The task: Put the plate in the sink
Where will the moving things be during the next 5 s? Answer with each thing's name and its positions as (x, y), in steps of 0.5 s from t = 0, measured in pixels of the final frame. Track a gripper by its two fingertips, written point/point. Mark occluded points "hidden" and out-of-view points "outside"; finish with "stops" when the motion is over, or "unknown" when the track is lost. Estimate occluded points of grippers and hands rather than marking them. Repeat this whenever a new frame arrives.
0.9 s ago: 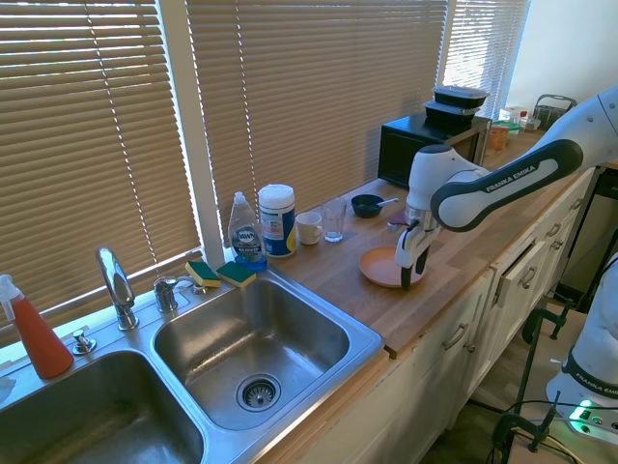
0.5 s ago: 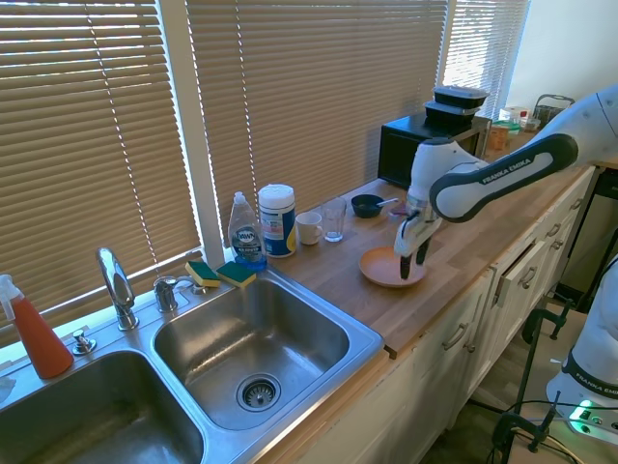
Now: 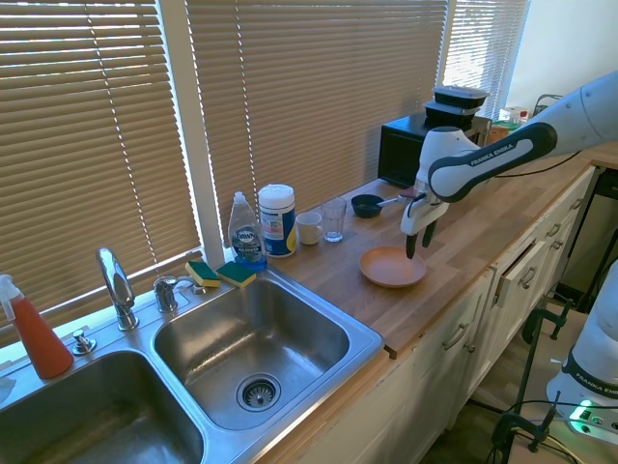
orange plate: (392, 267) (392, 267) (392, 267) (391, 268) (389, 271) (387, 273) (387, 274) (376, 270) (352, 269) (327, 275) (290, 305)
gripper: (423, 249)/(409, 260) (416, 247)/(404, 256) (408, 256)/(398, 264) (403, 259)/(394, 266) (398, 262)/(394, 266) (396, 264)/(394, 265) (393, 264)/(393, 264) (390, 263)/(390, 263) (371, 257)/(371, 257) (351, 262)/(351, 262) (311, 286)/(311, 286)

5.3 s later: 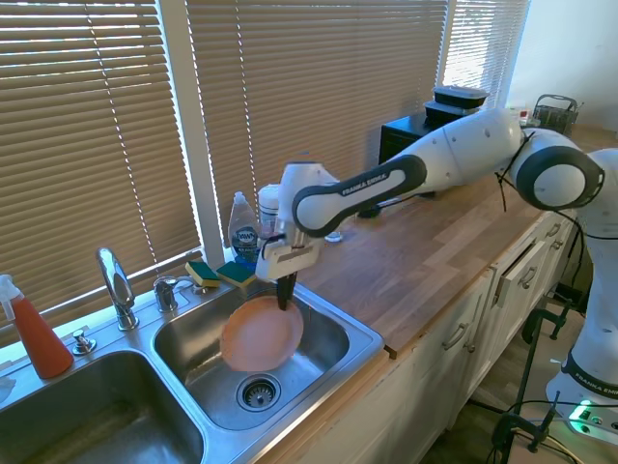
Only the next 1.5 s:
orange plate: (262, 334) (257, 354) (253, 374) (249, 393)
gripper: (287, 307)/(287, 307) (272, 342)/(272, 342) (268, 355)/(268, 355) (264, 350)/(258, 355)

